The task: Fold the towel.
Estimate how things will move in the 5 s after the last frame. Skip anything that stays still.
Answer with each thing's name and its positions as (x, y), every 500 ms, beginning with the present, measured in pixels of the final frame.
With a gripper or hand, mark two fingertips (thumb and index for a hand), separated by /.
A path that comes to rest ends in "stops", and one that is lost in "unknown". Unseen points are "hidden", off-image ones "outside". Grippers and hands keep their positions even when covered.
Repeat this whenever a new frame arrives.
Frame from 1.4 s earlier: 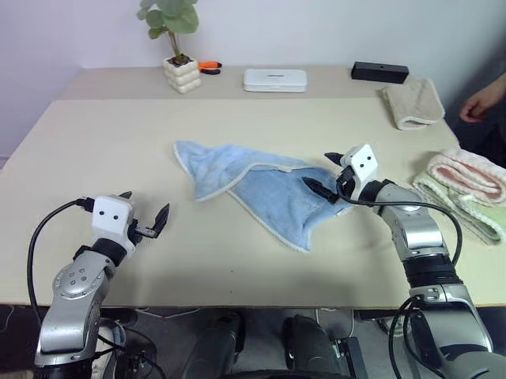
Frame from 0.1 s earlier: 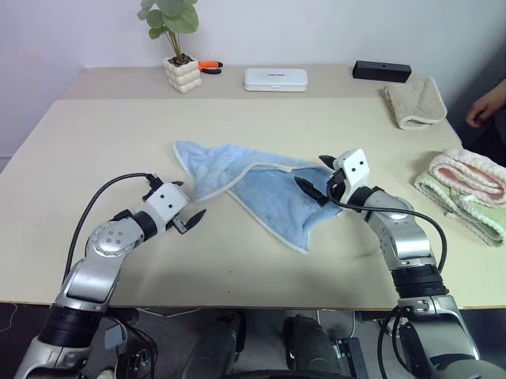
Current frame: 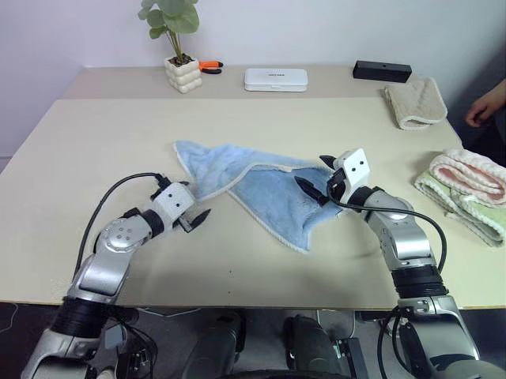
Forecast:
light blue towel: (264, 188) (262, 189) (260, 189) (253, 178) (230, 117) (213, 95) (230, 200) (229, 193) (228, 191) stops
left gripper: (189, 182)/(211, 209) (182, 187)/(196, 204) (174, 191)/(181, 199) (160, 180)/(163, 182) (115, 105)/(119, 107) (92, 91)/(98, 94) (118, 245)/(123, 249) (119, 197)/(123, 201) (120, 192)/(133, 198) (90, 193)/(115, 193) (98, 181)/(130, 188)
right gripper: (319, 156)/(295, 177) (329, 163)/(307, 183) (339, 170)/(319, 189) (348, 161)/(331, 179) (353, 93)/(343, 105) (345, 77)/(340, 84) (342, 200)/(341, 206) (320, 159)/(319, 164) (315, 151)/(310, 161) (336, 154)/(320, 173) (369, 161)/(341, 174)
human hand: (476, 122)/(472, 126) (476, 122)/(471, 126) (475, 122)/(470, 127) (474, 122)/(468, 128) outside (466, 103)/(456, 106) (468, 125)/(463, 130) (504, 151)/(496, 149) outside outside outside

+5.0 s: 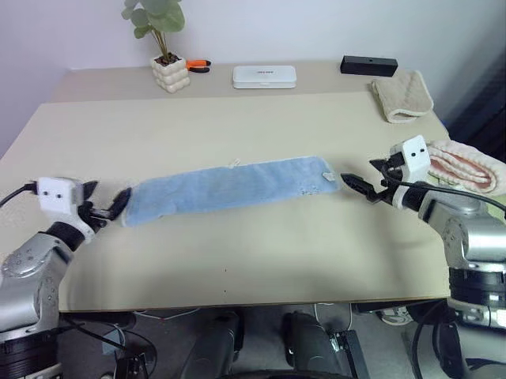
light blue towel: (229, 189) (233, 189) (238, 189) (258, 191) (264, 194) (259, 195) (259, 195) (259, 195) (259, 195) (226, 196) (235, 193)
left gripper: (98, 181)/(130, 188) (148, 192)/(176, 207) (198, 204)/(221, 226) (220, 204)/(242, 229) (220, 200)/(244, 224) (214, 198)/(239, 220) (195, 216)/(223, 228) (182, 228)/(205, 218) (190, 211)/(197, 206) (145, 194)/(149, 191) (217, 180)/(220, 178)
right gripper: (369, 161)/(341, 174) (358, 168)/(339, 176) (346, 174)/(338, 178) (341, 167)/(339, 171) (308, 185)/(307, 189) (295, 188)/(292, 196) (294, 191)/(291, 195) (284, 169)/(275, 194) (271, 173)/(260, 207) (270, 181)/(260, 216) (277, 185)/(267, 218)

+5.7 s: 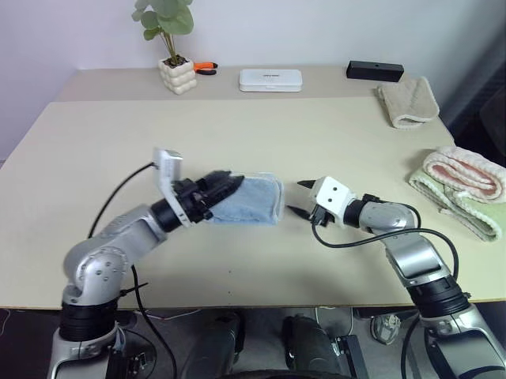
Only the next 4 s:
light blue towel: (242, 198) (242, 198) (242, 198) (242, 198) (242, 198) (361, 146) (367, 156) stops
left gripper: (231, 172)/(244, 176) (214, 178)/(216, 181) (208, 199)/(211, 201) (203, 213)/(206, 215) (210, 213)/(212, 216) (221, 210)/(224, 212) (229, 212)/(232, 215) (199, 201)/(202, 203) (177, 193)/(180, 195)
right gripper: (296, 182)/(287, 206) (273, 171)/(271, 174) (283, 184)/(270, 190) (289, 195)/(270, 201) (261, 201)/(259, 198) (379, 152)/(383, 145) (377, 171)/(380, 167) (350, 151)/(336, 161) (328, 141)/(301, 163)

